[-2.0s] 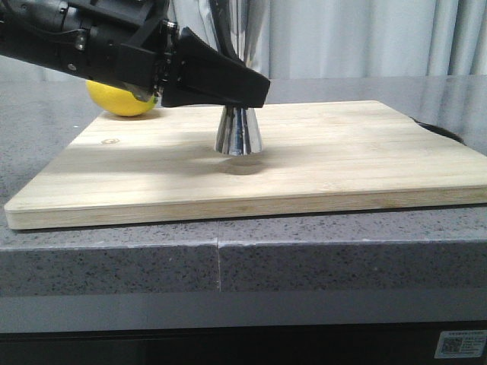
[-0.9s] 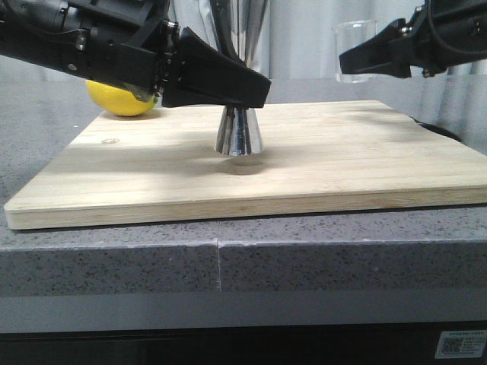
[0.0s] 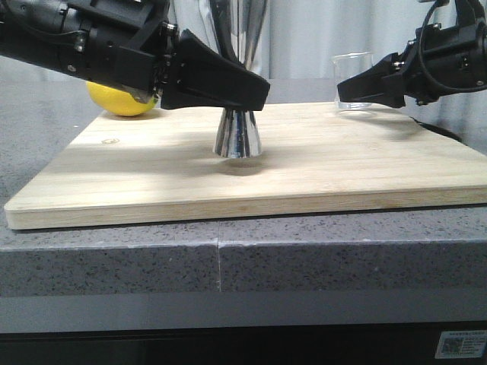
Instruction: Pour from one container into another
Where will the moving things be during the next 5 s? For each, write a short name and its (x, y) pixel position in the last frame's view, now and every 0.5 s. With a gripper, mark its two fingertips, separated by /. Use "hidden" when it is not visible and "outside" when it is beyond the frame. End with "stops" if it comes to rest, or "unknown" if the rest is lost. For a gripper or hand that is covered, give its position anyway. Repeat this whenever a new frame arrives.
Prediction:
robot's right gripper: (345, 94)/(359, 87) (340, 104)/(353, 98) (340, 103)/(353, 98) (339, 105)/(353, 99) (339, 105)/(353, 100) (339, 107)/(355, 101) (339, 114)/(358, 106) (341, 112)/(360, 105) (358, 98)/(377, 91) (383, 64)/(402, 57) outside

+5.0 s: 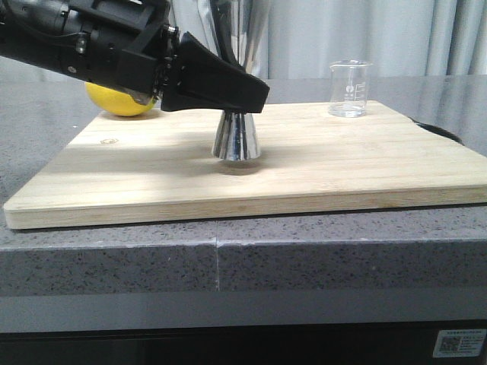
steel double-cone jigger: (237, 79) (222, 72) (207, 64) (197, 62) (195, 65) (194, 62) (196, 66) (196, 71) (197, 76) (198, 80) (198, 81)
robot's left gripper: (262, 97)/(264, 99) (261, 88)/(264, 91) (231, 77)/(234, 79) (219, 74)/(222, 76) (215, 78)/(218, 80) (214, 74)/(218, 76) (215, 78)/(219, 81) (216, 86)/(220, 89) (217, 90)/(220, 92) stops

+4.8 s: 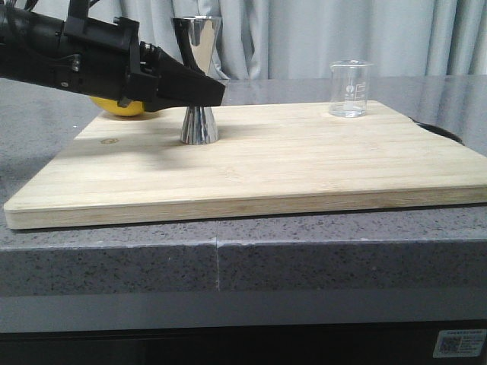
robot's left gripper: (218, 94)/(221, 96) (218, 93)/(222, 95) (217, 92)/(223, 95) (216, 90)/(226, 95) (216, 99)/(227, 104) (192, 81)/(201, 85) (143, 53)/(149, 55) outside outside outside outside

